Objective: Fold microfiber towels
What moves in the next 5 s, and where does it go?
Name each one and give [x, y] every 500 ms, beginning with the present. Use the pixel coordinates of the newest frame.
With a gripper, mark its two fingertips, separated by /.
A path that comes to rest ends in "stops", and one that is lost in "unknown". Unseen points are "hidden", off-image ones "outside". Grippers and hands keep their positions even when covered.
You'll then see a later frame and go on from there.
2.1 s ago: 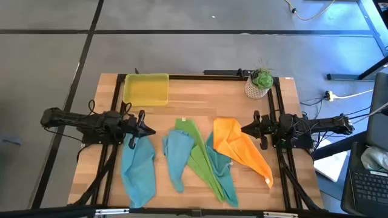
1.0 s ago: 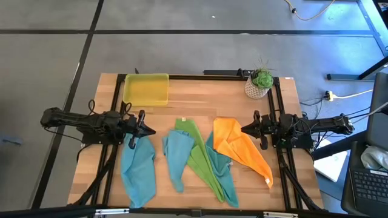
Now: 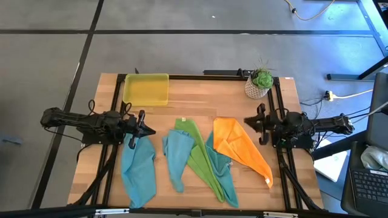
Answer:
light blue microfiber towel: [178, 155] [178, 155] [178, 155] [178, 155] [178, 155] [178, 155] [178, 155] [178, 155] [178, 155] [181, 154] [186, 153]
robot's left gripper: [156, 133]/[156, 133] [151, 112]/[151, 112] [159, 86]/[159, 87] [171, 80]/[171, 81] [167, 79]/[167, 79] [160, 88]/[160, 88] [162, 95]/[162, 96] [162, 96]/[162, 96] [162, 103]/[162, 104] [151, 108]/[151, 109] [153, 114]/[153, 114]
robot's right gripper: [244, 120]/[244, 118] [248, 104]/[248, 102] [234, 70]/[235, 69] [206, 89]/[206, 87] [195, 107]/[197, 105] [190, 134]/[195, 133] [189, 139]/[195, 138] [191, 140]/[194, 138] [189, 141]/[189, 141] [208, 135]/[208, 135] [220, 143]/[221, 143]

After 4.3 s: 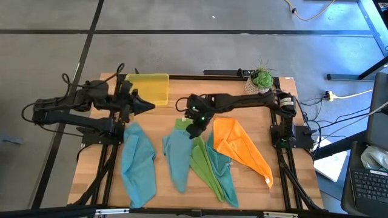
light blue microfiber towel: [178, 155] [184, 153] [190, 152] [195, 150] [198, 149] [200, 146] [199, 139] [201, 133] [199, 125] [195, 130] [188, 130]
robot's left gripper: [155, 106]/[155, 107] [152, 112]/[152, 112] [163, 128]/[163, 129] [184, 154]/[184, 155] [194, 173]/[194, 173] [200, 172]/[198, 176] [206, 147]/[206, 152] [205, 123]/[207, 128] [185, 98]/[189, 103] [182, 87]/[183, 92] [176, 97]/[177, 101]
robot's right gripper: [191, 139]/[191, 139] [222, 140]/[223, 140] [214, 132]/[214, 132] [229, 134]/[229, 134] [233, 139]/[233, 138] [230, 138]/[230, 138] [216, 119]/[216, 119] [211, 116]/[212, 116] [203, 102]/[203, 102] [199, 107]/[199, 106] [192, 96]/[192, 96]

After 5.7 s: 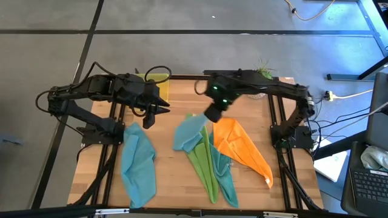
robot's left gripper: [169, 106]/[170, 111] [170, 105]/[170, 110] [163, 105]/[163, 109] [168, 122]/[168, 127] [190, 147]/[189, 151] [194, 151]/[193, 157] [191, 150]/[190, 156] [191, 148]/[191, 154] [190, 152]/[190, 153] [190, 151]/[190, 151] [184, 145]/[184, 145]
robot's right gripper: [210, 115]/[210, 115] [194, 110]/[194, 110] [184, 113]/[186, 112] [188, 101]/[191, 97] [205, 96]/[205, 91] [210, 92]/[211, 87] [210, 92]/[211, 87] [209, 91]/[210, 87] [209, 90]/[210, 86] [209, 102]/[209, 98] [202, 117]/[200, 113]

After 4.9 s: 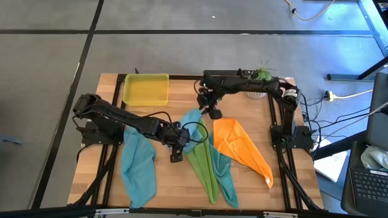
light blue microfiber towel: [188, 131] [189, 131] [188, 133] [185, 135] [182, 134] [178, 131] [175, 128] [175, 128] [174, 126] [172, 129] [171, 130]
robot's left gripper: [185, 146]/[185, 146] [182, 138]/[182, 138] [179, 124]/[179, 124] [177, 115]/[177, 115] [171, 108]/[171, 108] [169, 106]/[169, 106] [166, 102]/[166, 102] [167, 101]/[167, 101] [167, 98]/[167, 98] stops
robot's right gripper: [201, 114]/[200, 110] [200, 121]/[198, 116] [187, 128]/[185, 123] [178, 123]/[178, 118] [178, 123]/[177, 119] [177, 124]/[175, 121] [171, 115]/[172, 111] [172, 123]/[171, 119] [178, 127]/[179, 122] stops

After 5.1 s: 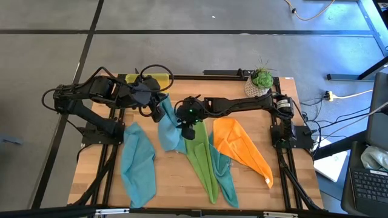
light blue microfiber towel: [171, 130] [171, 129] [170, 129] [170, 129] [170, 129] [170, 130] [170, 127] [187, 126] [199, 132] [197, 162] [190, 169]
robot's left gripper: [167, 96]/[167, 96] [167, 96]/[167, 96] [165, 97]/[165, 97] [163, 98]/[163, 98] [163, 98]/[163, 98] [164, 97]/[164, 97] [163, 97]/[163, 97] [171, 98]/[171, 98] [178, 125]/[178, 125] [165, 161]/[165, 161] [161, 143]/[161, 143]
robot's right gripper: [177, 128]/[177, 122] [176, 130]/[176, 128] [179, 130]/[179, 130] [182, 128]/[182, 128] [181, 131]/[181, 130] [181, 131]/[181, 129] [193, 118]/[193, 118] [219, 105]/[219, 105] [235, 123]/[235, 123] [245, 155]/[245, 155] [226, 144]/[226, 144]

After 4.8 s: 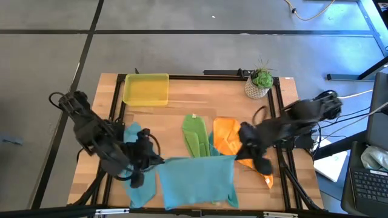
light blue microfiber towel: [196, 180] [182, 154] [182, 150] [181, 150] [181, 151] [180, 157] [179, 161] stops
robot's left gripper: [163, 161]/[163, 161] [162, 127]/[162, 127] [159, 122]/[159, 122] [161, 114]/[161, 114] [162, 115]/[162, 115] [161, 133]/[161, 133] [156, 152]/[156, 152] [155, 158]/[156, 161] [150, 160]/[151, 167] [145, 142]/[147, 147] [154, 136]/[155, 141]
robot's right gripper: [235, 160]/[235, 159] [217, 130]/[217, 130] [209, 116]/[209, 115] [209, 115]/[209, 115] [208, 133]/[208, 133] [201, 155]/[201, 154] [199, 169]/[199, 169] [199, 172]/[199, 168] [207, 166]/[208, 160] [203, 157]/[207, 153] [202, 151]/[206, 146]

